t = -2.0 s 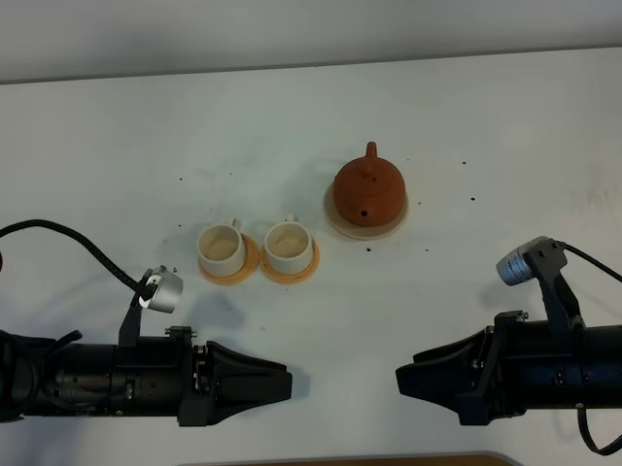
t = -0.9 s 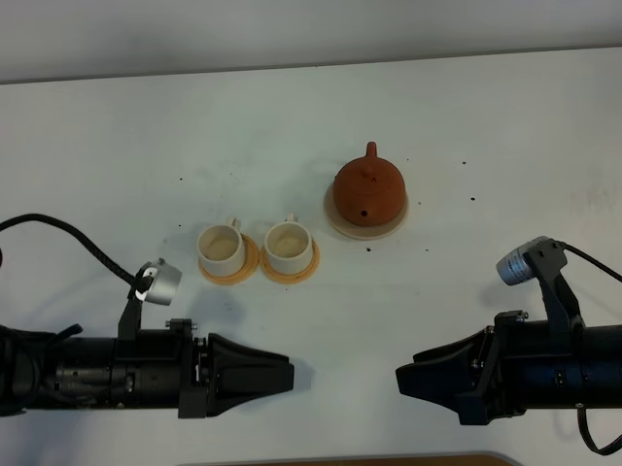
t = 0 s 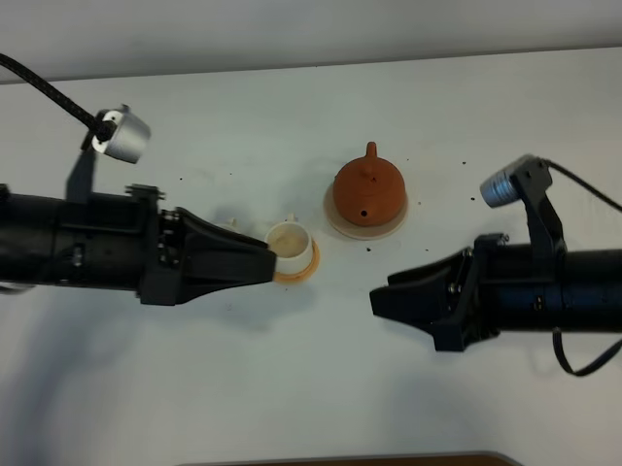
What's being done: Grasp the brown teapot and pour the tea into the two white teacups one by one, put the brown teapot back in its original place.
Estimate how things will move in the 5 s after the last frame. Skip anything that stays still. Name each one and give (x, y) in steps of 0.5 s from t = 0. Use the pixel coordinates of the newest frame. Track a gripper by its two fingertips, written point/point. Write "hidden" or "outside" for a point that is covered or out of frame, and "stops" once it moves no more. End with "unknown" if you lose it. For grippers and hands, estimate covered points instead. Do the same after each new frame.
left gripper: (275, 267)/(268, 251) (125, 306)/(106, 292) outside outside outside outside outside outside outside outside outside
right gripper: (371, 302)/(389, 284) (379, 214)/(401, 197) (381, 135)/(407, 116) (380, 132)/(407, 111) (370, 122)/(395, 99) (352, 107)/(373, 79) (340, 97)/(359, 68) (360, 117)/(388, 98) (373, 135)/(409, 125) (361, 145)/(397, 135) (374, 151)/(409, 140)

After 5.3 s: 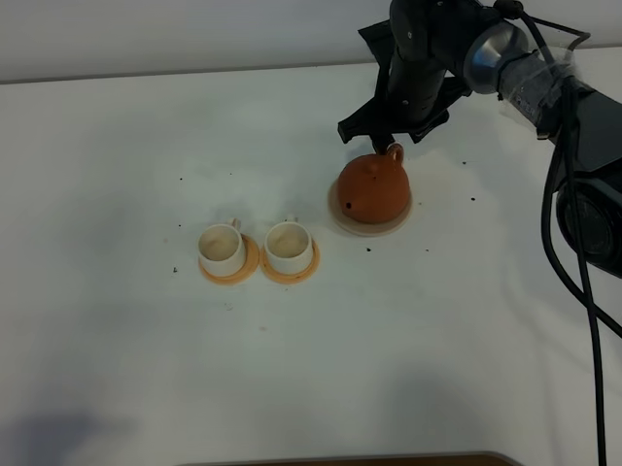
brown teapot: (373, 187) (376, 188) (378, 188) (378, 188) (380, 188) (385, 189) (391, 192) stops
round beige saucer: (370, 202) (373, 202) (374, 202) (375, 202) (376, 201) (381, 200) (387, 202) stops
right gripper: (383, 154)/(416, 143) (396, 149)/(429, 133) (407, 148)/(440, 130) (412, 152)/(445, 133) (416, 156)/(448, 136) (426, 166)/(459, 146) (435, 184)/(469, 166) (445, 186)/(480, 167) (464, 200)/(500, 177) (465, 202)/(498, 177) (462, 207)/(493, 181)

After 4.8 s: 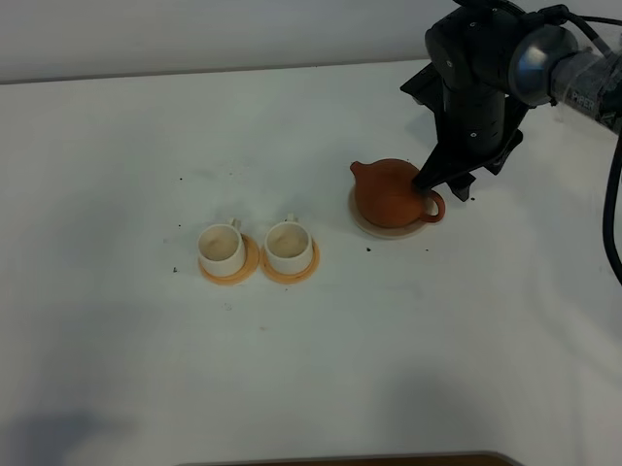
right gripper: (464, 201)/(495, 175) (460, 214)/(491, 189) (458, 217)/(487, 191) (459, 205)/(485, 178) (444, 219)/(472, 195) (426, 230)/(453, 210) (452, 214)/(484, 191) (422, 189)/(460, 179) (418, 215)/(455, 203) (413, 233)/(448, 220) (404, 232)/(436, 220)

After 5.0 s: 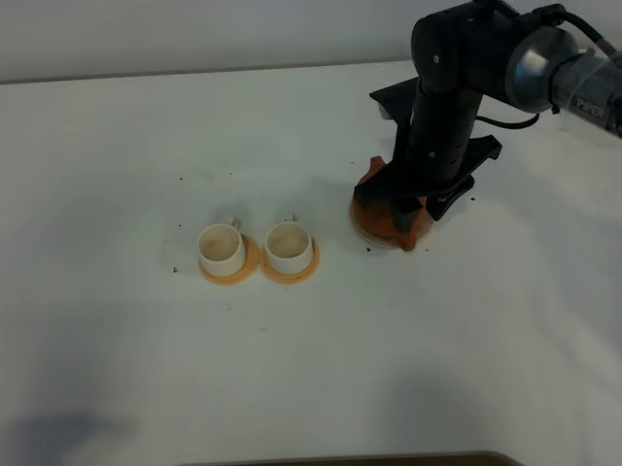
brown teapot: (390, 203) (391, 202) (392, 202) (393, 203) (393, 198) (394, 192) (371, 187) (323, 185) (271, 195) (261, 201) hidden
right gripper: (404, 232)/(436, 220) (408, 235)/(440, 219) (411, 235)/(435, 223) (415, 235)/(428, 228) (419, 230)/(430, 223) (422, 222)/(433, 214) (406, 213)/(415, 205) (367, 204)/(373, 196) (321, 200)/(324, 192) (312, 194)/(311, 186) (310, 185)/(309, 177)

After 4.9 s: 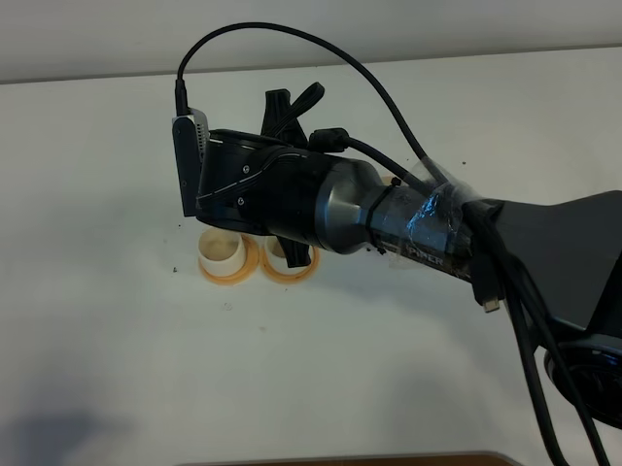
brown teapot: hidden hidden hidden hidden hidden (259, 197) (259, 195) (260, 193) (261, 191) (262, 186) (263, 182)
right gripper: (310, 185)/(309, 178) (310, 182)/(308, 174) (309, 187)/(307, 179) (308, 189)/(305, 181) (305, 182)/(301, 175) (302, 174)/(297, 166) (302, 166)/(296, 158) (302, 163)/(296, 155) (302, 159)/(295, 152) (301, 152)/(294, 144) (299, 145)/(292, 137)

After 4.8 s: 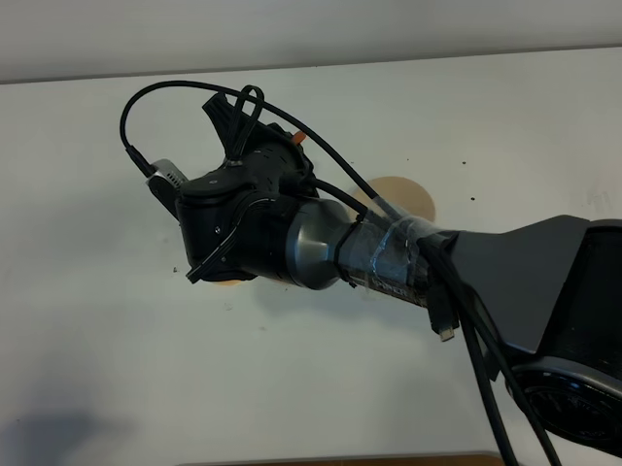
brown teapot: (262, 183) (264, 182) (263, 182) (261, 181) (260, 187) (259, 194) hidden (229, 257) (200, 290) (236, 271) (287, 242)
right gripper: (299, 146)/(292, 138) (299, 144)/(292, 137) (296, 143)/(288, 135) (294, 141)/(286, 133) (296, 151)/(289, 143) (303, 171)/(298, 163) (307, 202)/(306, 194) (281, 265)/(284, 257) (253, 299)/(257, 291) (288, 281)/(292, 273) (338, 255)/(342, 247)

